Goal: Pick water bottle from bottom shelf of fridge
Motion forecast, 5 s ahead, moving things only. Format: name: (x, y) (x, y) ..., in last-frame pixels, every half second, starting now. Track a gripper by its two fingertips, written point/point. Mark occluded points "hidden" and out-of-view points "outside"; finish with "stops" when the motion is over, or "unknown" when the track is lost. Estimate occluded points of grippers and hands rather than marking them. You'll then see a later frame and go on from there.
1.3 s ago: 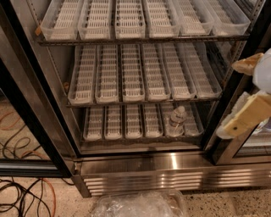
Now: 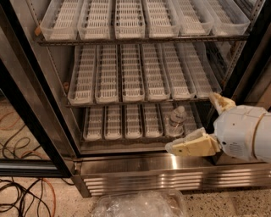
robot gripper: (167, 148)/(211, 95) (162, 145)/(208, 92) (163, 145)/(213, 96) (166, 146)/(220, 104) (172, 150)/(227, 117) (172, 151)/(228, 124) (165, 150)/(220, 124) (160, 153)/(215, 128) (153, 156)/(208, 136) (144, 162)/(199, 147) (140, 164)/(195, 152)

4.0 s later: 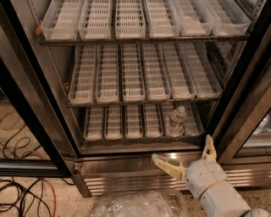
robot gripper: (153, 156)/(208, 136) (144, 162)/(199, 147) (140, 164)/(195, 152) (140, 164)/(194, 154) (141, 164)/(194, 155) (143, 165)/(195, 156) (144, 164)/(195, 157) (145, 163)/(194, 157) (147, 161)/(196, 156) (150, 161)/(198, 154) (155, 161)/(201, 153)

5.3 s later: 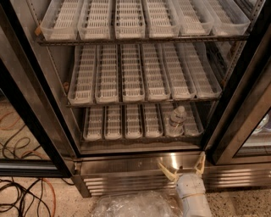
robot gripper: (159, 161)/(203, 153) (161, 159)/(200, 152) (166, 153)/(192, 150) (167, 152)/(192, 148) (167, 148)/(191, 145) (165, 144)/(189, 140) (164, 139)/(188, 136) (163, 135)/(186, 131) (163, 130)/(186, 127) (163, 126)/(186, 123) (164, 120)/(187, 119)

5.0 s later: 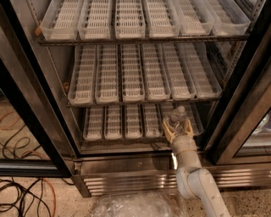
clear plastic water bottle: (176, 122) (176, 122) (176, 121) (176, 121) (176, 121) (176, 121) (176, 121) (177, 121) (177, 121) (179, 122) (182, 126)
robot gripper: (164, 120)/(187, 119) (164, 119)/(187, 117) (165, 118)/(187, 117) (166, 118)/(187, 117) (167, 118)/(187, 117) (167, 119)/(186, 117) (168, 119)/(186, 118) (168, 119)/(187, 117) (169, 118)/(187, 116) (170, 120)/(189, 117) (173, 125)/(193, 122)

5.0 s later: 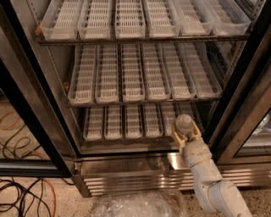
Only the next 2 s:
clear plastic water bottle: (182, 126) (179, 135) (176, 139) (173, 139) (170, 140)
robot gripper: (173, 125)/(193, 122) (170, 136)/(188, 128) (166, 141)/(184, 130) (163, 143)/(181, 130) (159, 145)/(178, 131)

